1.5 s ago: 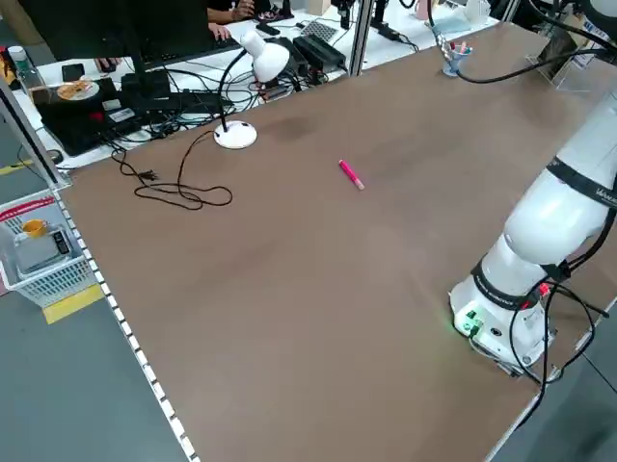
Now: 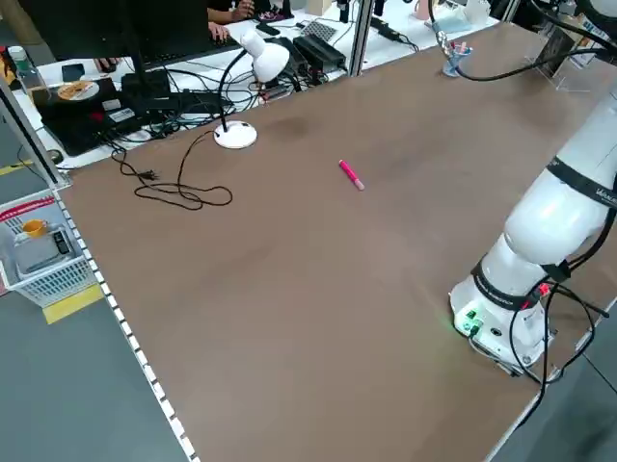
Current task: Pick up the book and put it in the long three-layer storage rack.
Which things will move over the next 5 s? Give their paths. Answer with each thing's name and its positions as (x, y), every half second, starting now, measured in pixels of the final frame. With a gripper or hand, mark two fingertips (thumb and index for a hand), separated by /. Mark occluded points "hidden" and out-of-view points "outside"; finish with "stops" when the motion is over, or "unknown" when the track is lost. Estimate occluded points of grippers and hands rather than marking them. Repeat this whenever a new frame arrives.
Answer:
human hand on the left: (229, 35)/(225, 40) (229, 32)/(222, 38) (229, 30)/(220, 35) (226, 27)/(218, 32) (222, 24)/(218, 31) (220, 26)/(219, 34) (220, 26)/(218, 34) (217, 20)/(215, 26) (216, 18)/(213, 24) (220, 20)/(216, 27) (222, 23)/(217, 30)

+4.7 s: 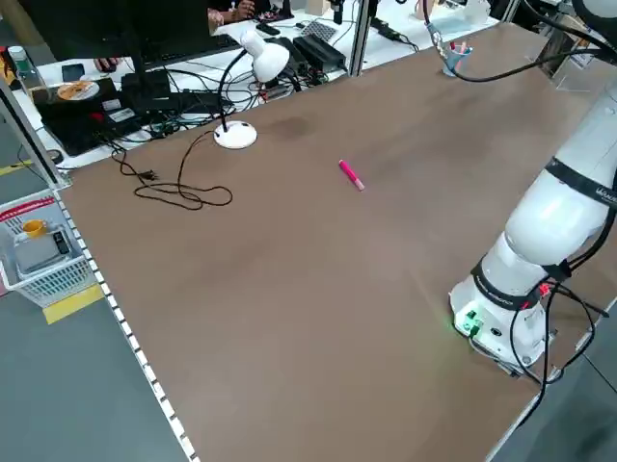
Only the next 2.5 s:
black robot gripper: (338, 24)/(371, 17) (338, 23)/(371, 16) (337, 21)/(371, 14) (336, 18)/(370, 11) (335, 15)/(369, 8) (335, 13)/(368, 5)

